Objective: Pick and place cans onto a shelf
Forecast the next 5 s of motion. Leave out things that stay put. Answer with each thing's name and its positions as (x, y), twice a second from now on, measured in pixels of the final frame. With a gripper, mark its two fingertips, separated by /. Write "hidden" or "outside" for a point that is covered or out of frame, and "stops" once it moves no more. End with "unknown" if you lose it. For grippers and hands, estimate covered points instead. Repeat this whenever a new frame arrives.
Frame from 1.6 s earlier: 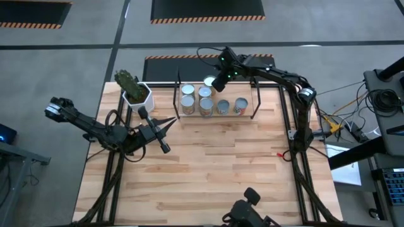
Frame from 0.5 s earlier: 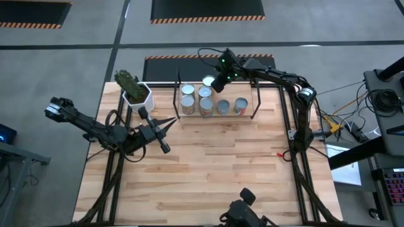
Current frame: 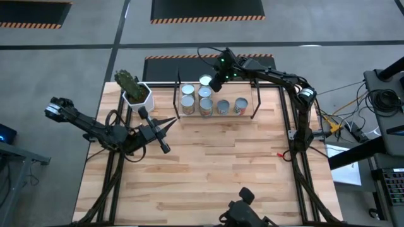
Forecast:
robot's left gripper: (176, 118)/(176, 118) (176, 118)/(176, 118) (176, 118)/(176, 118) (176, 118)/(176, 118) (176, 118)/(176, 118) (176, 118)/(176, 118) (176, 118)/(176, 118) (176, 118)/(176, 118) (176, 118)/(176, 119) (177, 120)/(178, 121) (180, 128)/(180, 129)
robot's right gripper: (215, 78)/(215, 78) (213, 79)/(213, 78) (212, 78)/(213, 78) (211, 78)/(212, 77) (215, 82)/(216, 82) (219, 102)/(219, 102) (215, 104)/(216, 104) (213, 103)/(213, 103) (215, 104)/(215, 104) (217, 126)/(217, 125) (228, 132)/(228, 132)

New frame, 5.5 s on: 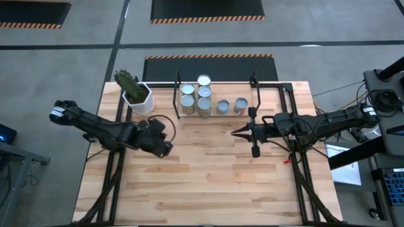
small orange can: hidden hidden hidden (155, 132) (155, 132) (157, 132) (162, 131) (194, 128) (220, 112) (229, 95) (226, 87)
robot's left gripper: (167, 135)/(167, 135) (158, 141)/(158, 141) (155, 128)/(160, 132) (153, 124)/(165, 131) (148, 128)/(160, 134) (150, 129)/(159, 134) (164, 130)/(173, 136) (188, 120)/(195, 130) (214, 106)/(218, 119) (222, 87)/(227, 99) (222, 80)/(227, 91)
robot's right gripper: (231, 133)/(231, 133) (232, 133)/(232, 133) (234, 133)/(234, 133) (235, 134)/(234, 134) (235, 134)/(235, 134) (235, 134)/(235, 134) (237, 134)/(237, 134) (241, 132)/(241, 132) (247, 135)/(247, 135) (253, 134)/(253, 134) (253, 134)/(253, 134)

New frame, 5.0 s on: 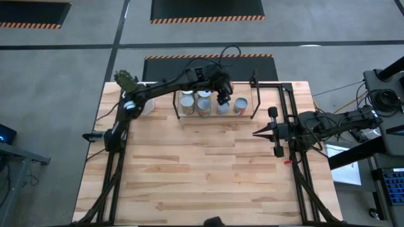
robot's left gripper: (222, 80)/(227, 91) (216, 81)/(222, 91) (218, 81)/(224, 91) (217, 83)/(223, 93) (217, 84)/(223, 94) (218, 84)/(224, 94) (240, 105)/(242, 120) (222, 134)/(223, 150) (194, 135)/(195, 151) (179, 123)/(180, 135) (173, 140)/(173, 141)
robot's right gripper: (253, 134)/(253, 134) (253, 134)/(253, 134) (253, 134)/(253, 134) (253, 134)/(253, 134) (253, 134)/(253, 134) (253, 134)/(253, 134) (253, 134)/(253, 134) (252, 135)/(252, 135) (249, 135)/(249, 135) (244, 131)/(244, 131) (243, 126)/(243, 126)

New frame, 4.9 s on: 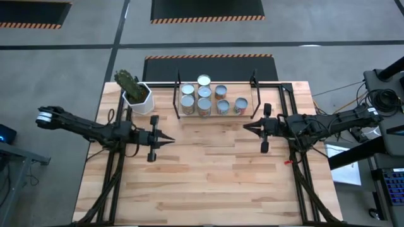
robot's left gripper: (175, 140)/(175, 141) (168, 137)/(168, 137) (165, 137)/(165, 137) (161, 133)/(161, 133) stops
robot's right gripper: (243, 126)/(243, 126) (243, 126)/(243, 126) (244, 121)/(244, 121) (241, 114)/(241, 114) (236, 100)/(236, 100) (225, 87)/(225, 87) (220, 87)/(220, 86) (221, 88)/(221, 88) (223, 92)/(223, 92) (222, 94)/(223, 93) (224, 90)/(224, 90)

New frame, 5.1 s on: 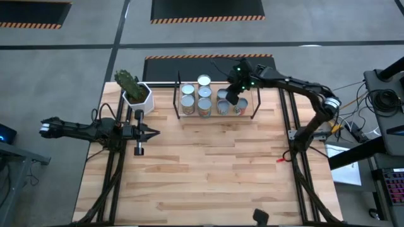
robot's left gripper: (160, 132)/(160, 132) (160, 130)/(160, 130) (160, 128)/(160, 128) (160, 128)/(160, 128) (160, 128)/(160, 128) (160, 128)/(160, 128) (163, 128)/(163, 128) (165, 131)/(165, 131) (165, 131)/(165, 131) (165, 131)/(165, 131) (172, 125)/(172, 125)
robot's right gripper: (226, 90)/(226, 90) (218, 90)/(218, 90) (214, 90)/(214, 90) (213, 90)/(213, 90) (212, 91)/(212, 91) (215, 91)/(215, 91) (223, 130)/(223, 130) (242, 139)/(242, 139) (254, 137)/(254, 137) (260, 136)/(260, 135) (262, 135)/(262, 134)

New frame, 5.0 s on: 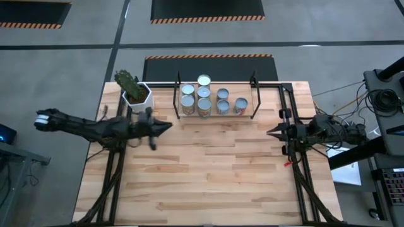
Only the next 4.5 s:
robot's left gripper: (172, 125)/(172, 125) (188, 108)/(188, 108) (189, 99)/(189, 99) (188, 99)/(188, 99) (189, 104)/(189, 104) (190, 105)/(190, 105) (191, 104)/(191, 104) (188, 134)/(188, 134) (165, 130)/(165, 130) (153, 129)/(153, 129)

